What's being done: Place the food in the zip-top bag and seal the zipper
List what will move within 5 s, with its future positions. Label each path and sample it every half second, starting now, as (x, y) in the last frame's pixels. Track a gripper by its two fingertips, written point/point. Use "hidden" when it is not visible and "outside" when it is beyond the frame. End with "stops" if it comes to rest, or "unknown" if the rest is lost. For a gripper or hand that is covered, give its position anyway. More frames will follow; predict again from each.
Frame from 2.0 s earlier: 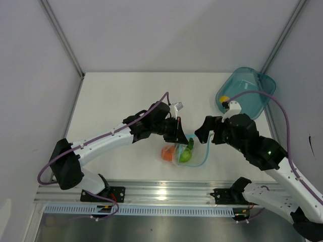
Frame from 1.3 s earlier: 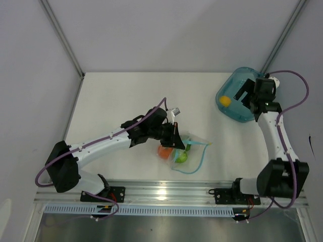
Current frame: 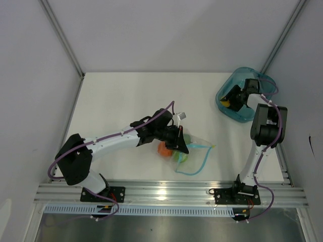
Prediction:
clear zip-top bag with blue zipper: (186, 153) (185, 153) (185, 153) (184, 153) (183, 153) (182, 153) (180, 154) (178, 158) (177, 161) (172, 163) (171, 162)
yellow lemon: (225, 102) (227, 95) (218, 105) (203, 140) (201, 154) (194, 157) (186, 161) (179, 165) (181, 172) (174, 173) (173, 171)
small orange pumpkin: (165, 149) (165, 149) (165, 149) (165, 149) (165, 149) (164, 150) (163, 151) (160, 153) (162, 163) (158, 158) (159, 158)
light green fruit: (180, 155) (180, 155) (180, 155) (180, 155) (179, 155) (179, 156) (178, 157) (174, 159) (174, 167) (170, 166) (170, 165)
dark green pepper: (184, 141) (184, 141) (184, 141) (183, 142) (183, 142) (183, 143) (182, 144) (180, 148) (182, 157) (178, 157) (178, 156)
robot's left gripper: (188, 152)/(188, 152) (187, 153)/(187, 153) (188, 151)/(188, 151) (186, 149)/(186, 149) (185, 148)/(185, 148) (185, 148)/(185, 148) (184, 148)/(184, 148) (177, 148)/(177, 148) (175, 145)/(175, 145) (173, 146)/(173, 146) (170, 145)/(170, 145)
robot's right gripper: (222, 101)/(228, 107) (225, 95)/(232, 101) (211, 102)/(220, 105) (200, 148)/(208, 146) (199, 162)/(206, 161) (190, 161)/(202, 160) (198, 151)/(212, 149) (205, 150)/(213, 150) (200, 157)/(211, 150) (194, 157)/(200, 150) (192, 164)/(197, 152)

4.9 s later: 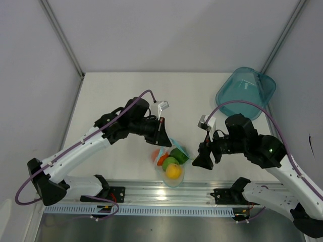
clear zip-top bag with blue zipper: (172, 162) (169, 162) (166, 163) (165, 162) (167, 162) (167, 157) (171, 159) (172, 161) (169, 162) (168, 163) (167, 164)
yellow lemon: (173, 171) (172, 172) (170, 172) (170, 171) (171, 170) (157, 162) (159, 162) (159, 161) (159, 163) (157, 165) (157, 168)
small orange pumpkin: (160, 157) (155, 160) (150, 159) (149, 160) (164, 162) (163, 162) (165, 163) (166, 163) (168, 165) stops
light green fruit: (170, 164) (167, 166) (164, 165) (164, 165) (172, 165) (167, 167) (168, 169) (169, 170) stops
dark green pepper: (179, 155) (175, 156) (171, 155) (170, 154) (178, 158) (182, 163) (184, 170) stops
robot's left gripper: (171, 145)/(171, 145) (169, 145)/(169, 145) (168, 146)/(168, 146) (168, 147)/(168, 147) (165, 149)/(166, 149) (149, 138)/(157, 145) (169, 136)/(175, 153) (179, 140)/(180, 161) (179, 139)/(179, 152) (179, 144)/(177, 155) (178, 151)/(178, 154)
robot's right gripper: (193, 163)/(198, 151) (188, 165)/(191, 154) (187, 160)/(189, 155) (185, 156)/(186, 154) (186, 154)/(187, 153) (185, 153)/(185, 153) (185, 158)/(185, 158) (186, 161)/(186, 161) (186, 162)/(187, 162) (186, 165)/(186, 164) (186, 165)/(186, 164)

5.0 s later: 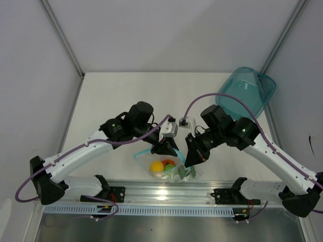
clear zip-top bag with blue zipper: (168, 164) (165, 167) (165, 167) (165, 168) (162, 168) (156, 165) (158, 162) (160, 163) (161, 165) (162, 171) (163, 172)
yellow lemon: (157, 168) (157, 172) (156, 171) (155, 171) (155, 172) (151, 171) (153, 170) (155, 172) (156, 175) (156, 181) (157, 183)
small orange pumpkin: (168, 166) (165, 167) (164, 167) (163, 168) (161, 168) (158, 167) (159, 165) (161, 167) (163, 170) (164, 177) (166, 179)
dark green pepper: (186, 171) (186, 169) (185, 171) (184, 171) (182, 167) (176, 162) (177, 160) (180, 160) (182, 161) (184, 165) (185, 167)
robot's left gripper: (178, 151)/(178, 155) (174, 153)/(175, 161) (182, 153)/(180, 168) (184, 154)/(182, 171) (180, 160)/(180, 160) (174, 154)/(174, 154) (177, 149)/(177, 149) (176, 151)/(176, 151) (172, 138)/(176, 147) (178, 138)/(179, 143) (176, 144)/(176, 149)
robot's right gripper: (186, 165)/(186, 165) (185, 164)/(185, 164) (185, 164)/(185, 164) (185, 164)/(185, 164) (183, 164)/(187, 160) (178, 160)/(189, 150) (174, 152)/(182, 143) (179, 150)/(179, 150) (175, 152)/(175, 152) (174, 158)/(174, 158) (175, 158)/(175, 158)

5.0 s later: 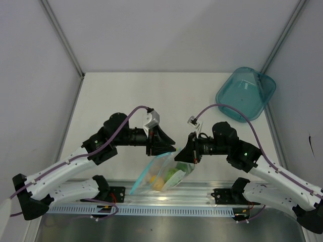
clear zip-top bag with blue zipper: (163, 172) (163, 171) (163, 171) (162, 171) (162, 172) (172, 174) (174, 174) (168, 170) stops
yellow lemon: (157, 183) (157, 182) (157, 181) (158, 180) (158, 179) (172, 181) (174, 180) (160, 174) (155, 174) stops
small orange pumpkin: (166, 179) (166, 178) (166, 177) (166, 177) (165, 176) (181, 180) (189, 179) (171, 180) (167, 180) stops
light green fruit: (173, 176) (172, 176) (172, 176) (172, 175) (170, 176) (181, 174) (183, 173) (171, 173) (168, 173) stops
dark green pepper: (185, 167) (185, 166) (186, 167) (186, 167) (186, 169) (193, 165) (199, 166) (188, 175) (185, 176) stops
robot's left gripper: (176, 144)/(176, 149) (178, 150)/(179, 155) (178, 150)/(178, 151) (179, 151)/(179, 151) (179, 155)/(179, 155) (179, 153)/(179, 153) (179, 157)/(179, 157) (180, 152)/(180, 152) (180, 154)/(180, 154) (180, 156)/(180, 156) (180, 157)/(180, 157)
robot's right gripper: (175, 158)/(175, 158) (174, 158)/(174, 158) (174, 158)/(174, 158) (176, 156)/(176, 156) (175, 160)/(175, 160) (182, 152)/(182, 152) (177, 161)/(180, 157) (181, 160)/(183, 155) (176, 161)/(177, 158) (175, 163)/(175, 160) (175, 165)/(175, 162)

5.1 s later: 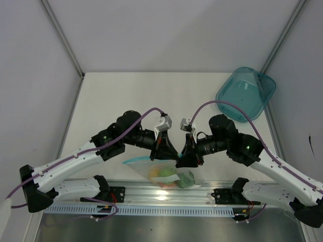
clear zip-top bag with blue zipper: (166, 171) (165, 171) (165, 171) (167, 170) (170, 169) stops
light green fruit: (168, 174) (167, 174) (167, 174) (169, 173) (172, 171) stops
robot's left gripper: (180, 157)/(180, 157) (180, 156)/(180, 156) (180, 157)/(180, 157) (179, 155)/(179, 156) (176, 157)/(176, 157) (176, 157)/(176, 157) (175, 147)/(177, 151) (180, 144)/(181, 146) (180, 144)/(181, 147) (180, 147)/(180, 147) (180, 148)/(180, 148)
robot's right gripper: (176, 166)/(176, 163) (177, 168)/(177, 167) (175, 166)/(175, 166) (176, 160)/(176, 160) (178, 157)/(178, 157) stops

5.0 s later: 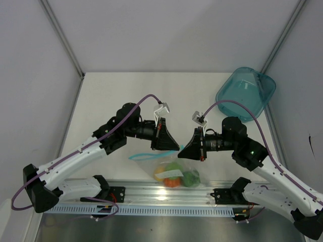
clear zip-top bag with blue zipper: (172, 168) (172, 168) (172, 168) (181, 166) (184, 164) (182, 164) (170, 165) (166, 166) stops
yellow lemon: (161, 173) (161, 173) (160, 174) (169, 173) (176, 177) (174, 177) (163, 177) (158, 177) stops
small orange pumpkin: (172, 180) (172, 181) (171, 181) (182, 179) (189, 179) (187, 179) (174, 178) (169, 178) stops
light green fruit: (174, 170) (174, 170) (174, 169) (183, 167) (186, 166) (183, 167) (174, 166) (170, 166) stops
dark green pepper: (191, 178) (190, 178) (190, 180) (200, 174) (204, 168) (202, 167) (190, 165) (183, 164) (184, 166) (185, 167) (187, 170)
robot's left gripper: (180, 148)/(180, 148) (179, 149)/(179, 149) (179, 150)/(179, 150) (177, 149)/(177, 149) (172, 154)/(172, 154) stops
robot's right gripper: (178, 155)/(178, 155) (177, 155)/(178, 153) (177, 155)/(177, 155) (183, 145)/(183, 145) (189, 139)/(189, 139) (180, 149)/(182, 143) (184, 140)/(193, 128) (185, 148)/(193, 136) (182, 155)/(185, 144) (178, 158)/(179, 149) (177, 154)/(177, 154)

